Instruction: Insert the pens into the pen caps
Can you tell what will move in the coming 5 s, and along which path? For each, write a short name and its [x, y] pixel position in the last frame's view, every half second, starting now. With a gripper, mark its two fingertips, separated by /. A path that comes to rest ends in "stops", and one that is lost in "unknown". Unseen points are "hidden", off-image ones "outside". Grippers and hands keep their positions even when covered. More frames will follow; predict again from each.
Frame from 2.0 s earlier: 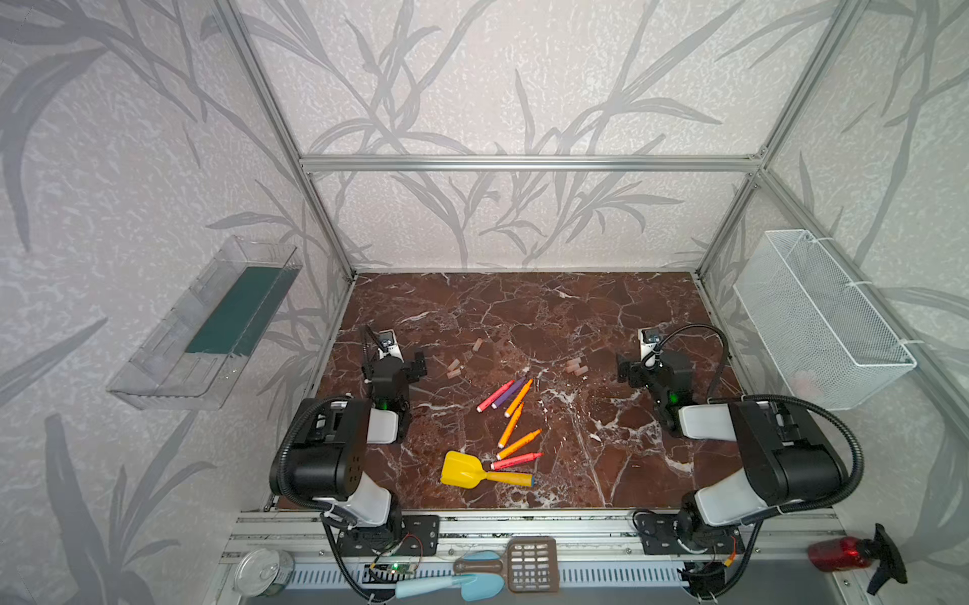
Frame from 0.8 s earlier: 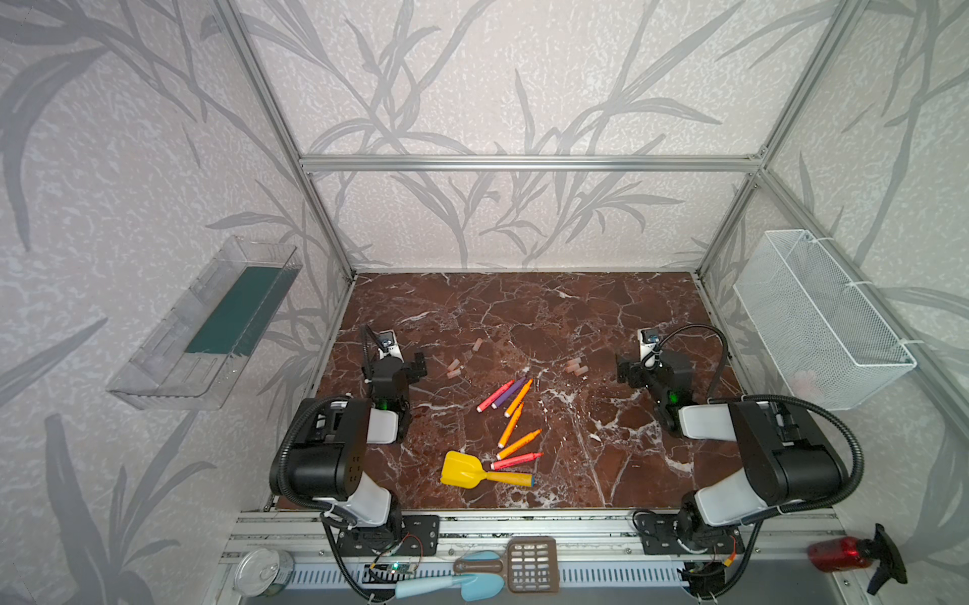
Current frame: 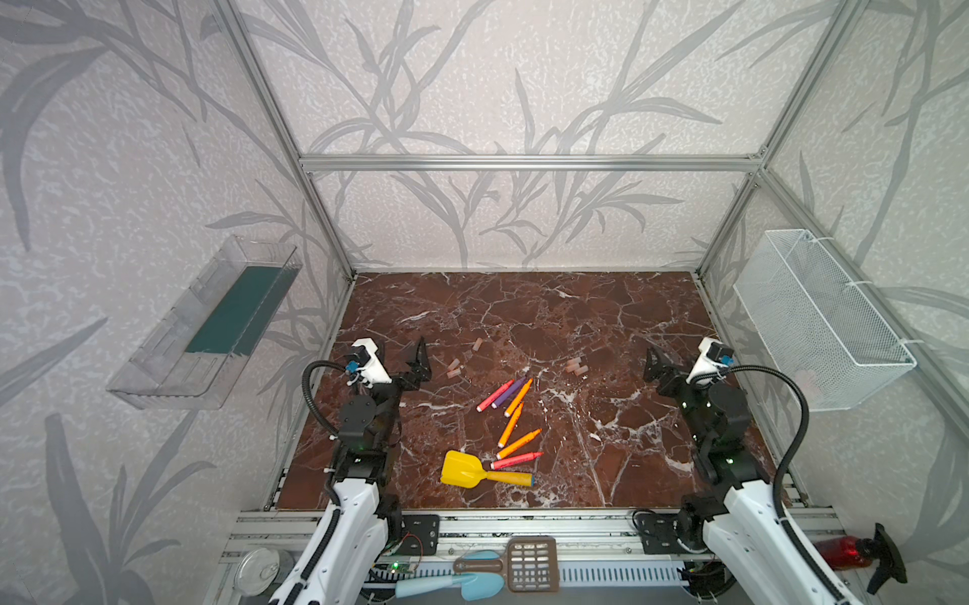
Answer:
orange pen: [518, 398] [518, 398] [518, 398] [518, 398] [518, 398] [518, 398] [518, 398] [518, 398] [521, 396] [527, 383] [538, 366]
robot's left gripper: [385, 342]/[421, 339] [397, 348]/[423, 333] [400, 363]/[427, 349] [481, 380]/[501, 383] [502, 396]/[518, 403] [511, 398]/[524, 403] [515, 398]/[525, 402] [515, 395]/[525, 398] [520, 392]/[524, 394] [528, 375]/[532, 377] [544, 360]/[547, 361]
robot's right gripper: [650, 347]/[684, 354] [642, 357]/[673, 368] [638, 366]/[670, 380] [634, 358]/[665, 370] [634, 360]/[664, 372] [632, 361]/[662, 374] [632, 361]/[662, 373] [632, 361]/[662, 373] [631, 361]/[661, 373] [628, 357]/[656, 368] [573, 370]/[593, 369]

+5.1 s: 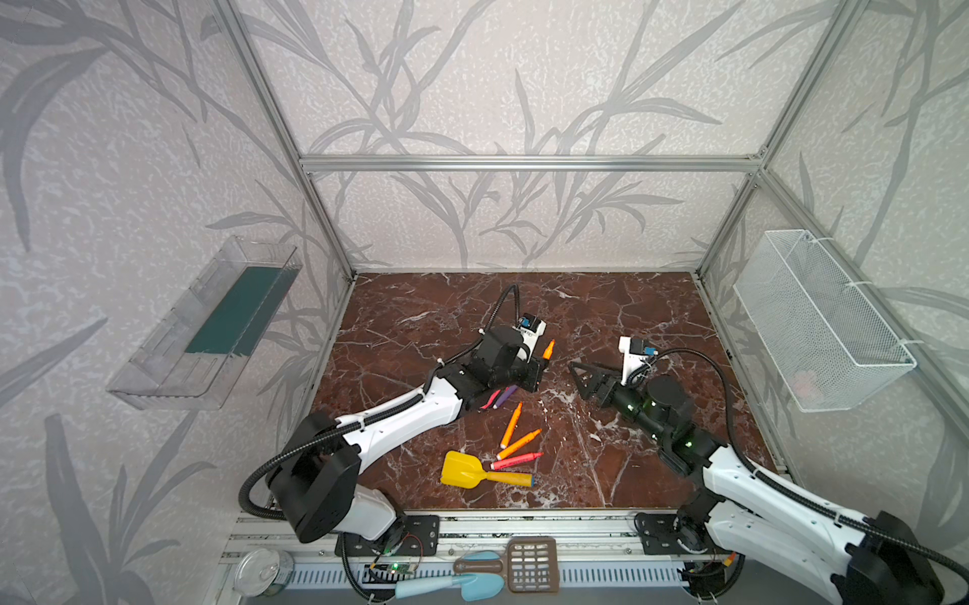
orange pen: [541, 363] [547, 366] [553, 369] [557, 371] [557, 372] [557, 371] [557, 371] [533, 366] [494, 358] stops
robot's left gripper: [545, 360]/[549, 362] [555, 363]/[558, 365] [560, 364]/[562, 366] [561, 366]/[563, 368] [557, 366]/[565, 373] [552, 375]/[561, 384] [556, 376]/[560, 381] [537, 360]/[541, 362] [490, 364]/[494, 364] [493, 376]/[497, 377] [495, 370]/[500, 371]
robot's right gripper: [570, 365]/[588, 364] [558, 356]/[570, 357] [558, 354]/[565, 355] [556, 353]/[561, 354] [557, 353]/[559, 354] [559, 351]/[562, 352] [558, 352]/[560, 353] [558, 355]/[573, 358] [579, 352]/[597, 355] [585, 360]/[599, 363] [579, 366]/[591, 368]

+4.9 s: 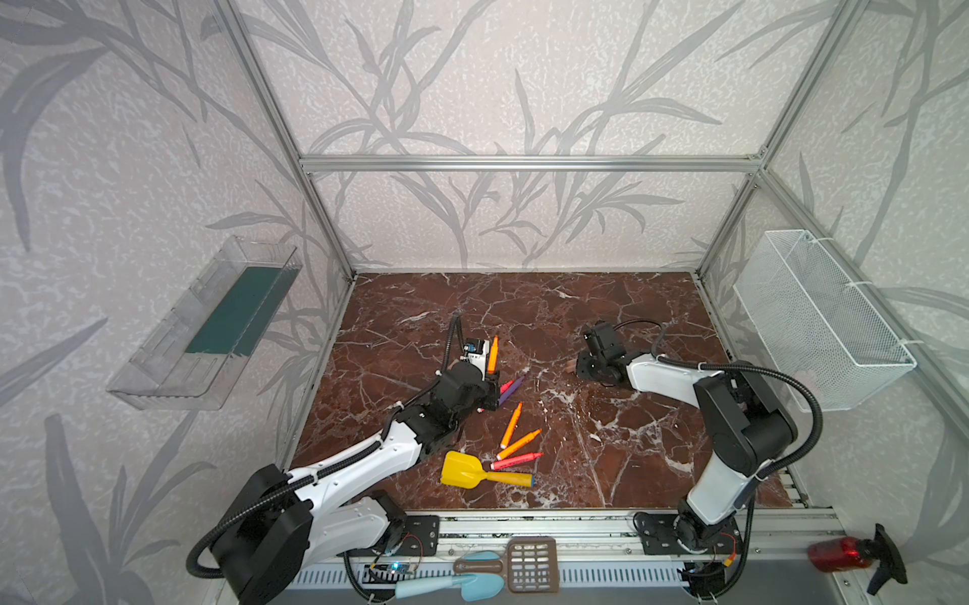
orange pen: [492, 361] [496, 362] [500, 363] [503, 364] [507, 364] [518, 367] [539, 374] [560, 374] stops
translucent pink pen cap: [581, 371] hidden hidden hidden hidden hidden [592, 349] [580, 337] [575, 339] stops
robot's left gripper: [495, 372]/[499, 372] [499, 372]/[503, 373] [502, 374]/[506, 375] [505, 374]/[509, 375] [507, 375]/[511, 376] [521, 381]/[524, 383] [545, 386]/[548, 387] [565, 387]/[568, 389] stops
robot's right gripper: [580, 365]/[591, 367] [579, 367]/[590, 368] [581, 367]/[589, 369] [581, 367]/[588, 368] [582, 365]/[586, 366] [593, 364]/[596, 365] [595, 337]/[598, 338] [584, 327]/[586, 328] [579, 328]/[581, 328] stops

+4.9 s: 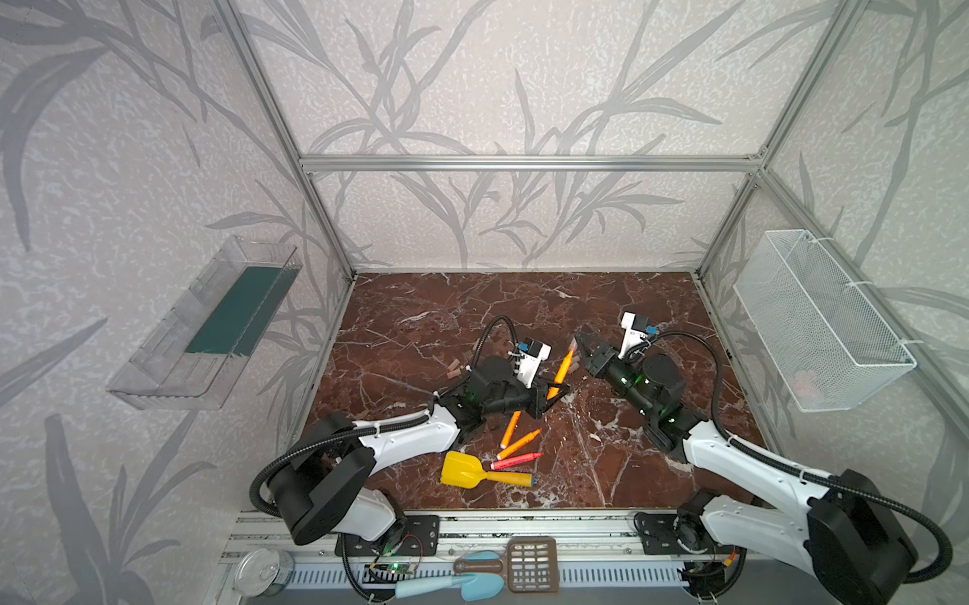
orange pen: [562, 374] [563, 372] [564, 369] [562, 366] [557, 367] [554, 373] [553, 376] [553, 374] [550, 371] [542, 368] [526, 344]
translucent pink pen cap: [574, 345] [576, 344] [576, 342] [575, 337] [572, 340] [570, 348] [570, 352] [571, 350] [569, 348] [556, 348] [536, 322]
robot's left gripper: [566, 387]/[569, 389] [567, 385]/[570, 387] [568, 382]/[571, 384] [567, 377]/[569, 379] [560, 377]/[563, 380] [555, 387]/[558, 390] [555, 387]/[558, 390] [555, 384]/[558, 387] [550, 375]/[553, 378] [544, 371]/[547, 375] [541, 376]/[543, 380]
robot's right gripper: [577, 334]/[579, 335] [577, 342]/[579, 342] [577, 341]/[580, 342] [571, 355]/[585, 356] [570, 347]/[589, 348] [553, 342]/[567, 342] [555, 341]/[561, 342] [555, 341]/[558, 341] [555, 337]/[557, 337] [548, 337]/[551, 338] [547, 344]/[550, 344]

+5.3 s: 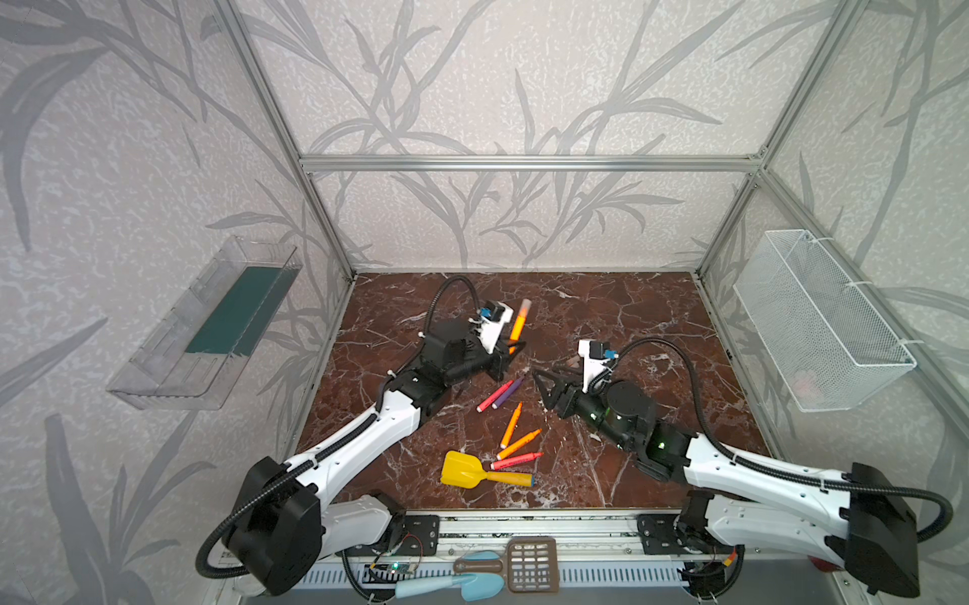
orange pen: [518, 330] [503, 331] [503, 337] [504, 343] hidden hidden hidden hidden [503, 349] stops
translucent pink pen cap: [525, 306] [506, 312] hidden hidden hidden hidden hidden hidden [507, 333] stops
robot's left gripper: [522, 340]/[525, 343] [505, 344]/[509, 345] [505, 350]/[509, 350] [502, 354]/[506, 355] [504, 352]/[508, 353] [503, 354]/[508, 355] [501, 351]/[509, 353] [503, 368]/[514, 372] [507, 399]/[518, 406] stops
robot's right gripper: [536, 370]/[554, 366] [600, 360]/[632, 362] [651, 361]/[686, 377] [640, 365]/[673, 378] [638, 361]/[671, 374] [638, 362]/[671, 374] stops

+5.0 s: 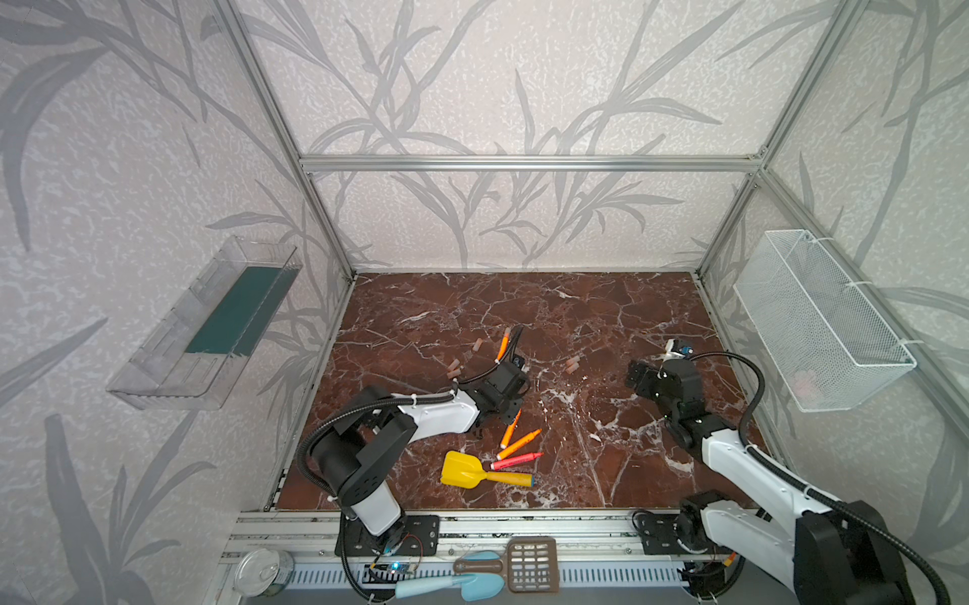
purple pen: hidden hidden hidden hidden [553, 389] [555, 391] [556, 394] [555, 395] [553, 395] [546, 387] [528, 369]
robot's left gripper: [503, 394]/[514, 400] [508, 397]/[511, 398] [515, 390]/[518, 392] [530, 387]/[532, 389] [546, 390]/[549, 392] [557, 394]/[559, 396] [560, 396]/[562, 399] [559, 394]/[561, 397] [557, 395]/[565, 403] [560, 397]/[563, 400] [529, 379]/[533, 381]
robot's right gripper: [632, 362]/[663, 373] [631, 362]/[663, 373] [633, 360]/[665, 371] [611, 358]/[639, 366] [569, 373]/[590, 371] [560, 373]/[579, 374] [560, 368]/[568, 369] [559, 369]/[562, 370] [554, 370]/[557, 371] [552, 370]/[559, 371] [576, 368]/[592, 371]

